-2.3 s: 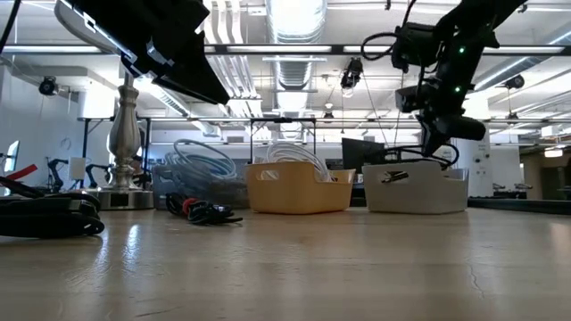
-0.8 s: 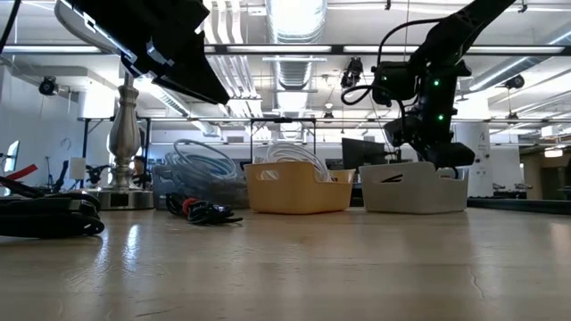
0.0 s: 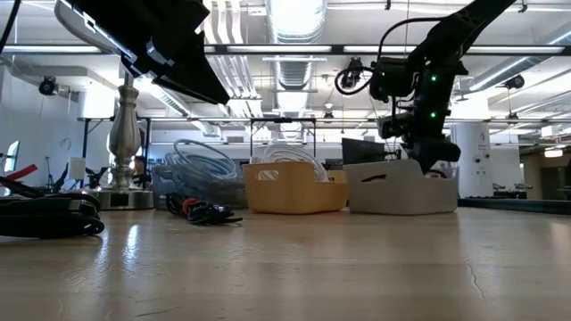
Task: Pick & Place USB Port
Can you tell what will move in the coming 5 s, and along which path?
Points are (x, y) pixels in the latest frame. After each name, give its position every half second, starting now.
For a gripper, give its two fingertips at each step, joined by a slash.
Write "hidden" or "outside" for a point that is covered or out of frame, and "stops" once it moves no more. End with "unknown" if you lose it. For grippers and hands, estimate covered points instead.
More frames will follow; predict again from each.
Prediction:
coiled black cable: (403, 182) (397, 189) (397, 192) hidden hidden hidden hidden hidden hidden hidden hidden
thick black cable bundle: (46, 217) (46, 217) (46, 217) (46, 217) (46, 217) (46, 217) (46, 217) (50, 217) (83, 198) (152, 150) (211, 111)
robot's left gripper: (218, 98)/(226, 98) (218, 98)/(226, 98) (218, 98)/(226, 98) (218, 98)/(226, 98) (219, 97)/(228, 96) (218, 95)/(228, 95) (65, 164)/(51, 153) outside (56, 211)/(52, 210) (185, 134)/(186, 133) (221, 96)/(222, 95)
robot's right gripper: (412, 184)/(412, 184) (413, 185)/(411, 182) (411, 179)/(410, 175) (370, 115)/(370, 117) (314, 104)/(313, 109) (296, 134)/(297, 139) (307, 137)/(307, 141) (309, 139)/(308, 142) (305, 135)/(305, 139) (295, 85)/(288, 92) (286, 78)/(280, 88)

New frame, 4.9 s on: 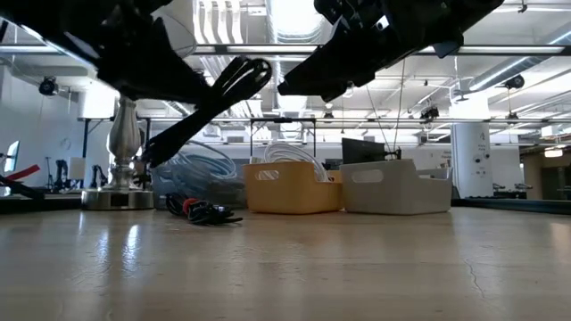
thick black cable bundle: (207, 111) (229, 111) (246, 111) (250, 117) (282, 126) (333, 125) (374, 152) hidden hidden hidden hidden
robot's left gripper: (213, 100)/(214, 99) (242, 112)/(242, 111) (255, 100)/(256, 99) (254, 103)/(255, 102) (249, 111)/(255, 107) (245, 118)/(251, 115) (245, 121)/(251, 118) stops
robot's right gripper: (287, 81)/(281, 90) (282, 71)/(276, 82) (283, 76)/(278, 84) (282, 79)/(280, 83) (299, 110)/(297, 112) (360, 79)/(360, 79) (386, 119)/(388, 119) (395, 154)/(397, 155) (401, 168)/(405, 168) (409, 187)/(413, 184) (401, 166)/(405, 163)

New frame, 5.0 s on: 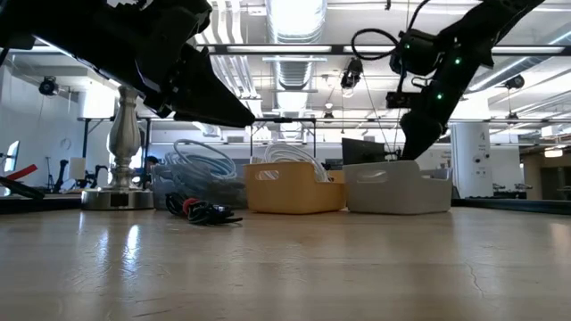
black cable with red strap: (201, 210) (201, 210) (201, 210) (201, 210) (204, 208) (236, 189) (278, 135) (284, 127) (290, 118) (294, 115) (297, 114)
robot's left gripper: (244, 123)/(250, 119) (235, 133)/(239, 132) (179, 179)/(173, 190) (192, 188)/(176, 202) (181, 210)/(172, 216) (208, 203)/(208, 203) (259, 149)/(259, 149) (273, 129)/(274, 129) (272, 133)/(273, 133) (277, 129)/(277, 129) (277, 130)/(279, 130)
robot's right gripper: (402, 167)/(406, 164) (387, 154)/(392, 156) (369, 130)/(371, 136) (366, 128)/(368, 133) (366, 127)/(368, 132) (352, 97)/(350, 105) (356, 96)/(352, 105) (346, 82)/(342, 92) (334, 69)/(336, 84) (334, 77)/(337, 86) (338, 87)/(338, 87)

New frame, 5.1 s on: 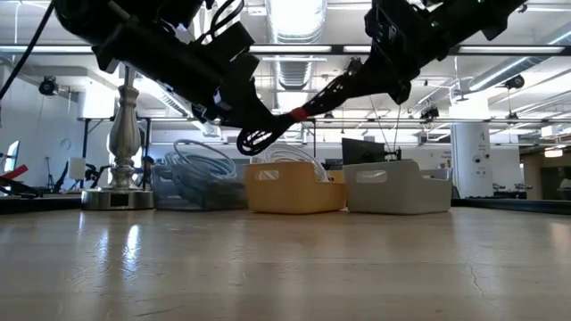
black cable with red strap: (298, 114) (335, 129) (364, 128) (393, 141) (384, 160) (380, 173) (380, 178) stops
robot's left gripper: (277, 130)/(279, 130) (268, 140)/(276, 139) (265, 143)/(273, 143) (265, 143)/(273, 142) (265, 143)/(274, 142) (265, 143)/(274, 142) (265, 144)/(274, 142) (263, 125)/(271, 122) (208, 38)/(213, 32) (163, 69)/(162, 63) (142, 45)/(138, 38)
robot's right gripper: (342, 94)/(342, 94) (351, 102)/(351, 102) (398, 62)/(398, 63) (414, 107)/(414, 108) (411, 145)/(412, 146) (409, 154)/(414, 157) (410, 135)/(418, 136) (394, 108)/(397, 112) (403, 43)/(401, 50) (433, 31)/(424, 40) (471, 2)/(458, 10)

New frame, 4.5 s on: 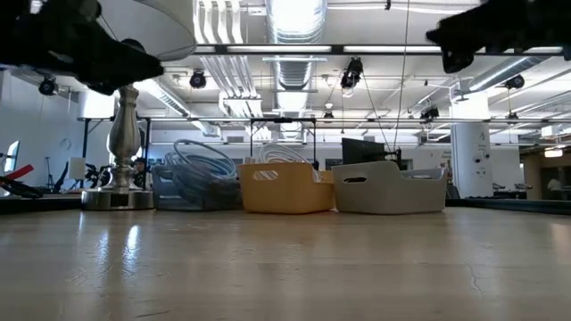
robot's left gripper: (163, 69)/(162, 63) (142, 45)/(138, 38) (140, 63)/(138, 60) (138, 82)/(141, 79) stops
robot's right gripper: (433, 31)/(424, 40) (471, 2)/(458, 10) (479, 21)/(466, 28) (449, 62)/(442, 68) (444, 83)/(440, 88) (441, 93)/(438, 97) stops

